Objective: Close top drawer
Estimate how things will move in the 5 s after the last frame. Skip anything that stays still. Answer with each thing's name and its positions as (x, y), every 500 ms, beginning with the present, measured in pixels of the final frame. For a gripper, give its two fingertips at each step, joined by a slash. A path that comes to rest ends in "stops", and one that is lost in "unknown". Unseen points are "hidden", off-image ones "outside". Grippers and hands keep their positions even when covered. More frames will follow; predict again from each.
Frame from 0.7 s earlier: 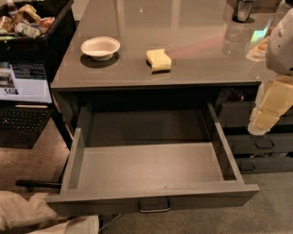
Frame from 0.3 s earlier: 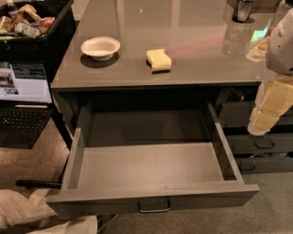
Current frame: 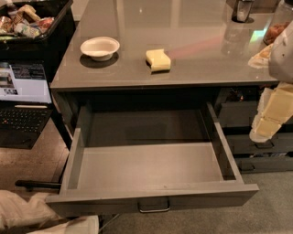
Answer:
gray drawer with metal handle: (150, 158) (150, 158) (150, 158) (150, 158) (150, 158) (150, 153) (149, 148) (148, 136) (147, 120) (146, 112) (146, 111)
robot gripper: (249, 64)/(256, 139) (238, 111)/(242, 159) (228, 150)/(232, 181) (220, 184)/(223, 204) (211, 218)/(215, 228) (201, 203)/(205, 222) (192, 188)/(194, 216) (183, 165)/(185, 208) (175, 147)/(177, 197) (173, 138)/(173, 186) (178, 133)/(176, 174)

